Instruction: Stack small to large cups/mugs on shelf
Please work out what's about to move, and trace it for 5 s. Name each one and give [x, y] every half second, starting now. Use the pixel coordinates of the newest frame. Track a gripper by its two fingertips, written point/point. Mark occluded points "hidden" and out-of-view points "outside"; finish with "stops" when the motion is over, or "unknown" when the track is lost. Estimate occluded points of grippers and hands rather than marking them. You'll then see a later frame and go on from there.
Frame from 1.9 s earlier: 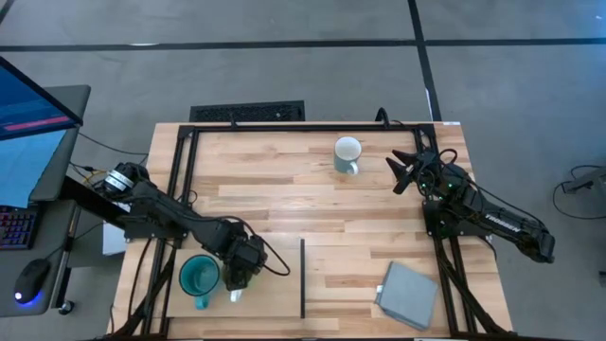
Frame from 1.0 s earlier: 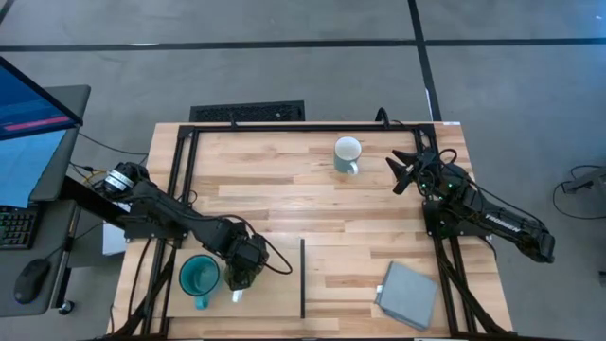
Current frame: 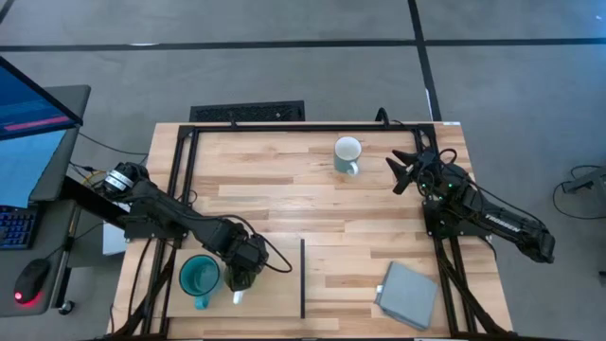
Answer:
robot's left gripper: [244, 264]/[244, 266] [243, 262]/[244, 270] [240, 262]/[241, 271] [238, 260]/[239, 269] [237, 258]/[238, 268] [235, 258]/[236, 267] [235, 242]/[236, 252] [251, 191]/[253, 200] [269, 174]/[271, 184] [267, 162]/[269, 172] [260, 171]/[262, 180]

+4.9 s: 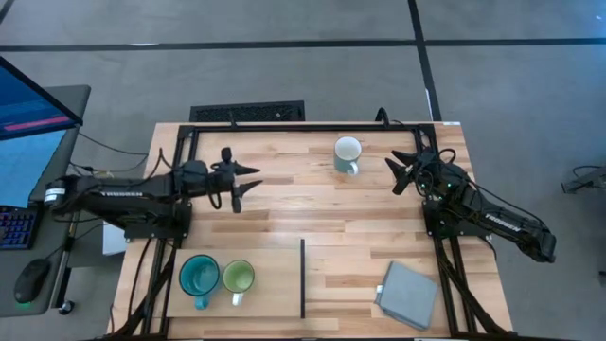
grey-blue mug with white interior: [347, 155] [347, 155] [347, 155] [347, 155] [347, 155] [347, 155] [347, 156] [345, 160] [325, 171] [298, 186] [282, 201]
robot's left gripper: [260, 170]/[262, 179] [254, 170]/[257, 178] [253, 172]/[257, 180] [252, 175]/[255, 183] [251, 181]/[254, 189] [252, 183]/[254, 190] stops
robot's right gripper: [386, 159]/[393, 152] [385, 160]/[392, 153] [386, 156]/[391, 150] [371, 144]/[378, 138] [361, 142]/[371, 138] [356, 147]/[365, 143] [352, 149]/[359, 146] [354, 148]/[355, 148] [336, 158]/[337, 157] [301, 173]/[301, 172] [281, 190]/[281, 189]

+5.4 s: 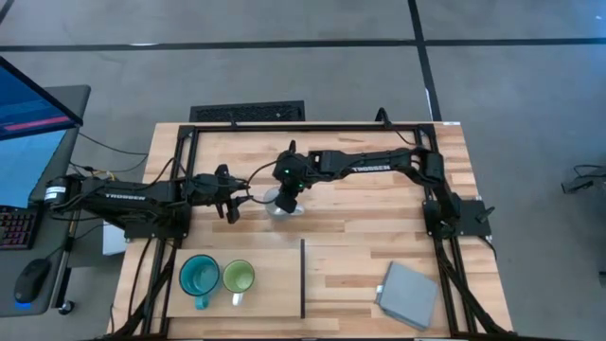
robot's left gripper: [251, 188]/[253, 195] [251, 188]/[253, 195] [251, 188]/[253, 196] [251, 188]/[254, 195] [252, 187]/[254, 195] [252, 187]/[254, 195] [253, 186]/[256, 193] [253, 186]/[256, 194] [254, 185]/[258, 195] [243, 176]/[249, 185] [256, 185]/[263, 193]
robot's right gripper: [281, 191]/[282, 188] [279, 192]/[282, 184] [276, 177]/[278, 169] [312, 134]/[314, 125] [354, 138]/[358, 129] [364, 160]/[368, 153] [365, 169]/[368, 162] stops

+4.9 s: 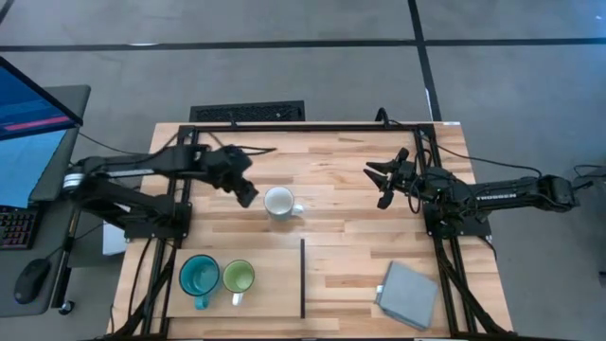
grey-blue mug with white interior: [279, 204] [279, 204] [279, 204] [280, 204] [280, 204] [280, 204] [275, 210] [269, 214] stops
robot's left gripper: [250, 183]/[257, 192] [261, 184]/[270, 192] [263, 189]/[272, 198] [264, 192]/[272, 201] [264, 192]/[272, 201] [264, 191]/[272, 199] [267, 195]/[268, 196] [268, 198]/[268, 198] stops

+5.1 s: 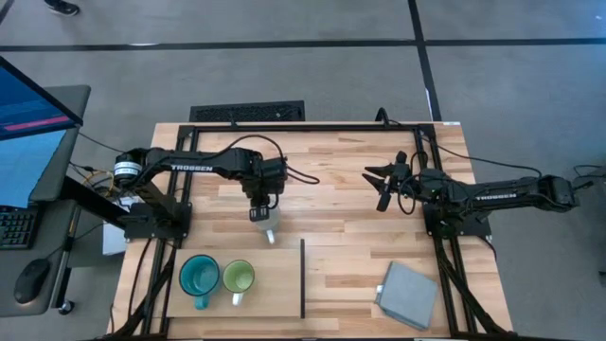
grey-blue mug with white interior: [267, 218] [267, 219] [266, 219] [266, 219] [266, 218] [265, 217] [268, 222] [274, 234] [279, 249] [279, 263] [279, 271]
robot's left gripper: [266, 202]/[266, 204] [264, 200]/[265, 208] [258, 197]/[261, 207] [258, 196]/[262, 206] [257, 201]/[258, 204] [258, 202]/[258, 202] [266, 200]/[266, 201] [264, 213]/[264, 214] [274, 233]/[274, 233] [278, 245]/[278, 245] [276, 255]/[276, 255]

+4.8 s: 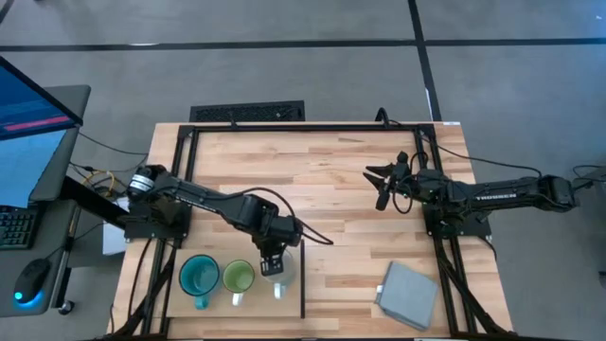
robot's left gripper: [277, 251]/[277, 252] [277, 258]/[277, 258] [281, 256]/[281, 259] [281, 259]/[281, 264] [281, 260]/[280, 265] [282, 260]/[282, 265] [282, 261]/[282, 267] [281, 253]/[281, 271] [283, 227]/[278, 248] [264, 171]/[262, 196] [240, 168]/[242, 190]

